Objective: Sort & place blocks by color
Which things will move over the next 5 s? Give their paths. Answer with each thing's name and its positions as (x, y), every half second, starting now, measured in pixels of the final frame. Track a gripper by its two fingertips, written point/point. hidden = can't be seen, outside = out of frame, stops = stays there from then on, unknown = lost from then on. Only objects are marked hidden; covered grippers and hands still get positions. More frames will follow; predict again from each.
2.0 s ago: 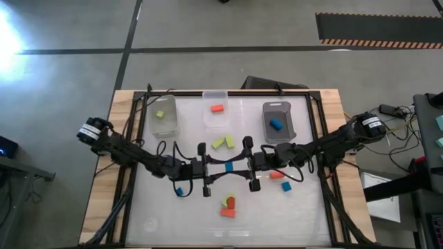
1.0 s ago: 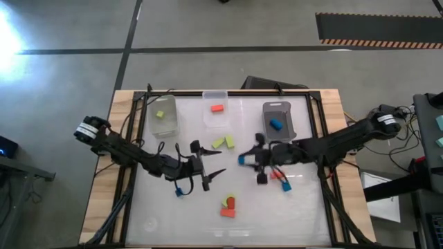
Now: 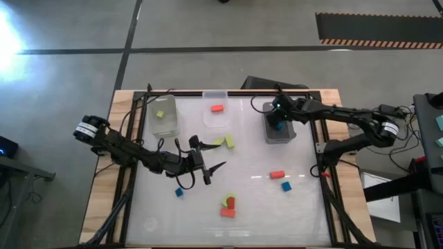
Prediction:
red cylinder block: (277, 175) (277, 175) (277, 175) (277, 175) (277, 175) (277, 175) hidden hidden (239, 162) (237, 160) (235, 159)
robot's left gripper: (221, 146)/(226, 161) (220, 145)/(225, 160) (219, 143)/(225, 157) (219, 142)/(225, 156) (219, 141)/(225, 155) (219, 141)/(225, 155) (219, 141)/(225, 155) (221, 144)/(227, 159) (225, 148)/(229, 164) (231, 149)/(234, 165) (239, 151)/(243, 164)
robot's right gripper: (277, 113)/(281, 111) (275, 114)/(282, 111) (266, 126)/(272, 121) (268, 171)/(270, 164) (285, 183)/(285, 175) (282, 177)/(282, 168) (276, 178)/(275, 170) (267, 174)/(267, 170) (236, 165)/(237, 159) (231, 161)/(232, 156) (231, 162)/(232, 156)

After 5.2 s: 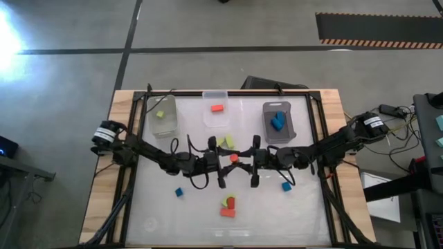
red cylinder block: (234, 158) (234, 159) (228, 147) (220, 121) (215, 106) (213, 109) (212, 116) stops
robot's left gripper: (240, 153)/(242, 162) (240, 154)/(242, 160) (236, 145)/(238, 151) (220, 113)/(223, 117) (215, 97)/(218, 100) (217, 100)/(220, 103) (217, 101)/(221, 104) (221, 101)/(225, 105) (227, 119)/(230, 125) (226, 145)/(227, 151) (214, 140)/(216, 147)
robot's right gripper: (231, 162)/(232, 156) (231, 163)/(232, 155) (238, 156)/(240, 146) (251, 152)/(254, 143) (249, 154)/(252, 145) (248, 154)/(251, 145) (248, 154)/(251, 145) (248, 154)/(252, 145) (248, 155)/(252, 147) (243, 154)/(247, 146) (232, 145)/(238, 137)

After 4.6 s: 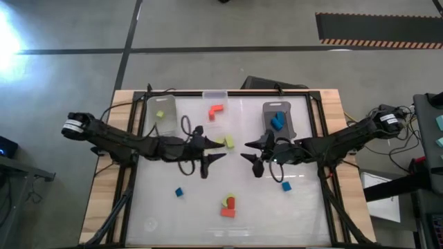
green rectangular block: (229, 141) (229, 141) hidden hidden hidden hidden hidden hidden (237, 150) (232, 154) (228, 156)
robot's left gripper: (225, 146)/(226, 153) (212, 139)/(213, 146) (203, 134)/(205, 140) (202, 133)/(204, 140) (200, 131)/(202, 138) (200, 132)/(202, 138) (200, 132)/(202, 139) (206, 135)/(208, 141) (212, 136)/(214, 143) (217, 142)/(219, 151) (222, 145)/(223, 159)
robot's right gripper: (241, 154)/(244, 145) (231, 143)/(236, 136) (225, 142)/(231, 136) (225, 141)/(232, 135) (225, 141)/(232, 136) (226, 145)/(233, 140) (231, 144)/(234, 141) (236, 144)/(239, 140) (236, 156)/(236, 151) (228, 158)/(228, 152) (223, 158)/(224, 153)

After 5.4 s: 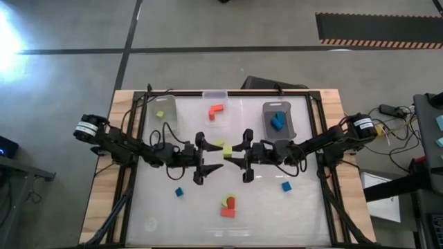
green rectangular block: (228, 151) (226, 156) (225, 156) (217, 145) (209, 135) (201, 124) hidden hidden hidden hidden (166, 118)
robot's left gripper: (224, 150)/(224, 165) (230, 148)/(231, 164) (232, 151)/(232, 161) (231, 149)/(232, 155) (226, 141)/(228, 147) (204, 119)/(207, 123) (164, 105)/(169, 107) (162, 110)/(169, 114) (172, 112)/(179, 116) (205, 135)/(210, 143) (206, 137)/(211, 144)
robot's right gripper: (224, 156)/(224, 150) (223, 160)/(223, 154) (223, 161)/(223, 155) (223, 162)/(223, 152) (224, 159)/(226, 146) (233, 153)/(235, 142) (234, 153)/(236, 143) (233, 153)/(236, 142) (235, 154)/(239, 145) (247, 164)/(251, 157) (264, 174)/(267, 167)

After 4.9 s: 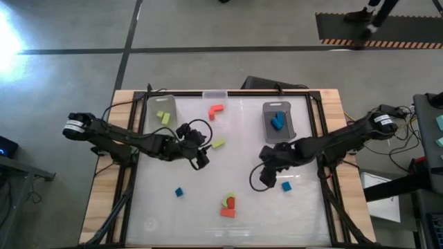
blue cube: (286, 186) hidden hidden hidden hidden hidden hidden hidden hidden hidden (267, 117)
robot's left gripper: (206, 137)/(211, 144) (206, 137)/(211, 144) (206, 137)/(211, 144) (206, 137)/(211, 144) (206, 137)/(211, 144) (206, 137)/(211, 144) (206, 137)/(211, 144) (206, 136)/(210, 143) (206, 136)/(210, 143) (206, 150)/(211, 156) (206, 146)/(210, 153)
robot's right gripper: (261, 174)/(264, 166) (271, 174)/(275, 168) (287, 187)/(293, 181) (284, 192)/(291, 187) (285, 192)/(289, 189) (273, 179)/(277, 175) (271, 129)/(275, 125) (272, 114)/(276, 112) (268, 111)/(274, 108) (262, 114)/(268, 110) (255, 128)/(259, 121)

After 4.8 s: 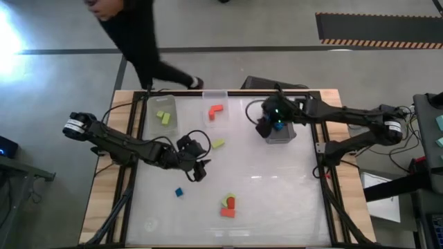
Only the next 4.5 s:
green rounded block: (218, 143) (218, 143) (218, 144) (219, 144) (218, 146) (209, 137) hidden hidden (169, 125) (169, 125)
robot's left gripper: (207, 152)/(210, 160) (212, 141)/(216, 148) (216, 139)/(220, 145) (216, 141)/(219, 148) (217, 143)/(219, 147) (208, 135)/(211, 139) (184, 114)/(187, 118) (165, 108)/(169, 110) (159, 108)/(164, 110) (161, 109)/(169, 112)
robot's right gripper: (258, 120)/(263, 114) (252, 140)/(255, 132) (250, 149)/(253, 141) stops

